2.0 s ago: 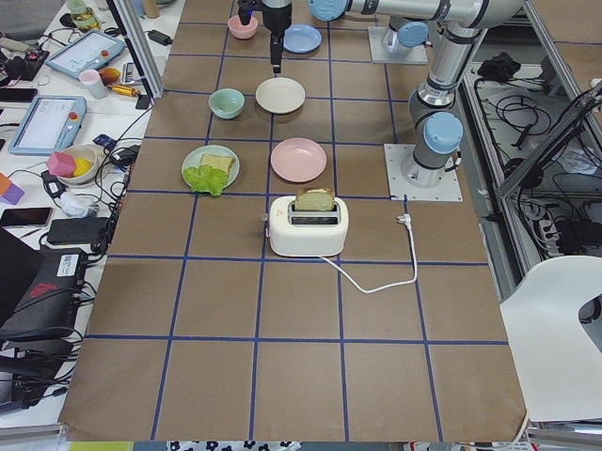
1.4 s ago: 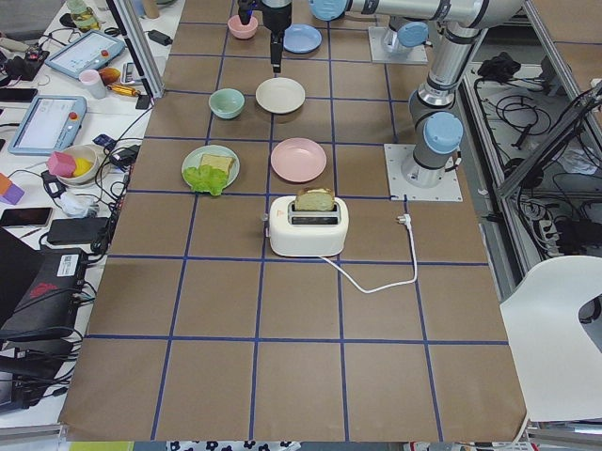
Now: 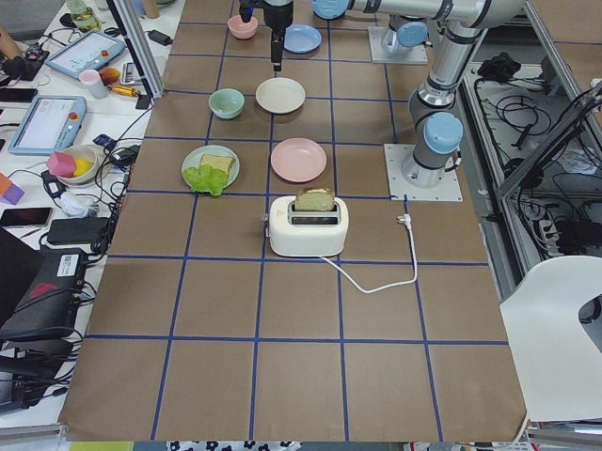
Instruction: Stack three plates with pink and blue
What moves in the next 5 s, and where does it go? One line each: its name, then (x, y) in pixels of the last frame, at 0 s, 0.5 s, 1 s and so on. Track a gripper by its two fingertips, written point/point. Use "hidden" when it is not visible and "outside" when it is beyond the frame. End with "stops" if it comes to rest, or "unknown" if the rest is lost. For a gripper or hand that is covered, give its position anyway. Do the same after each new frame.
pink plate: (298, 160) (298, 160) (298, 160) (298, 160) (298, 160) (297, 159) (296, 158) (294, 157) (288, 143) (282, 124) (281, 108)
robot's left gripper: (278, 71)/(281, 52) (283, 85)/(285, 66) (289, 116)/(290, 97) (296, 140)/(297, 122) (297, 147)/(297, 129) (297, 148)/(298, 132) (298, 146)/(298, 138) (297, 141)/(297, 140) (292, 126)/(292, 125) (278, 98)/(278, 98) (273, 77)/(273, 76)
robot's right gripper: outside outside outside outside outside (294, 0)/outside (291, 8)/(293, 0) (293, 15)/(294, 8) (293, 18)/(294, 12) (294, 24)/(294, 18) (296, 28)/(295, 23)

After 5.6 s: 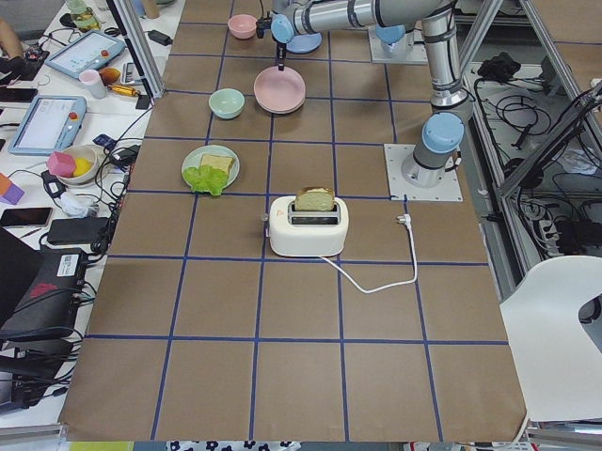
blue plate: (300, 39) (300, 39) (297, 32) (293, 25) (288, 20) (281, 20) (277, 30) (273, 40) (269, 50) (267, 62) (269, 71)
robot's left gripper: (282, 71)/(282, 70) (286, 70)/(286, 70) (286, 76)/(287, 70) (279, 69)/(280, 56) (275, 66)/(273, 51) (277, 59)/(274, 41) (281, 67)/(278, 48) stops
robot's right gripper: (297, 31)/(297, 27) (298, 31)/(297, 29) (298, 28)/(298, 28) (295, 19)/(295, 19) (291, 9)/(291, 9) (285, 11)/(285, 10) (283, 17)/(283, 17) (280, 27)/(280, 27) (278, 37)/(279, 37) (278, 55)/(279, 55) (283, 67)/(283, 67)

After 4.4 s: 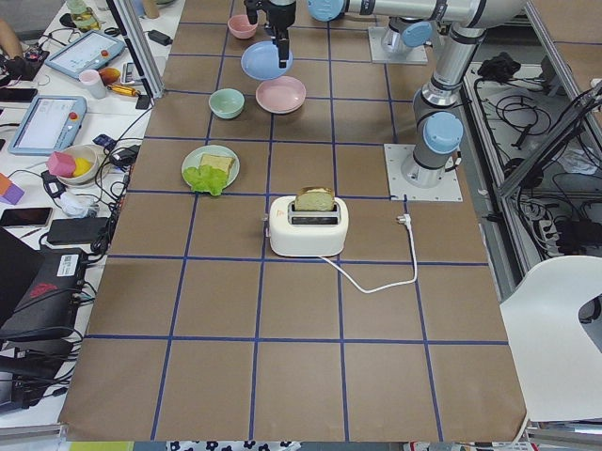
blue plate: (266, 60) (269, 69) (271, 77) (274, 85) (275, 87) (276, 89) stops
robot's right gripper: (278, 50)/(278, 50) (282, 65)/(282, 65) (284, 69)/(284, 69) (286, 72)/(286, 71) (287, 73)/(287, 73) (287, 75)/(287, 75) (288, 76)/(288, 76) (285, 76)/(288, 72) (280, 72)/(285, 65) (273, 56)/(277, 48) (274, 33)/(277, 25)

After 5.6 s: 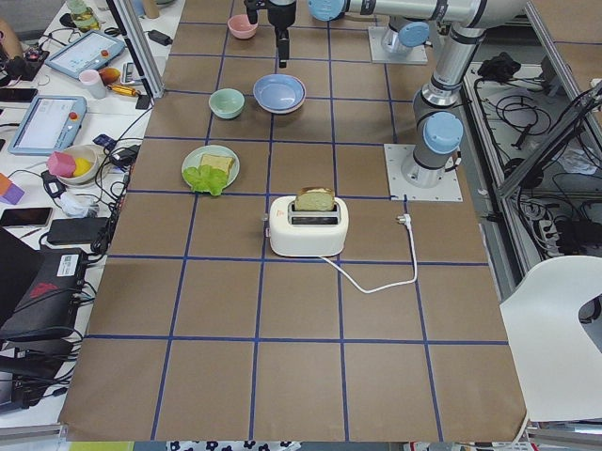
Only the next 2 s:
robot's right gripper: (285, 12)/(287, 1) outside outside stops

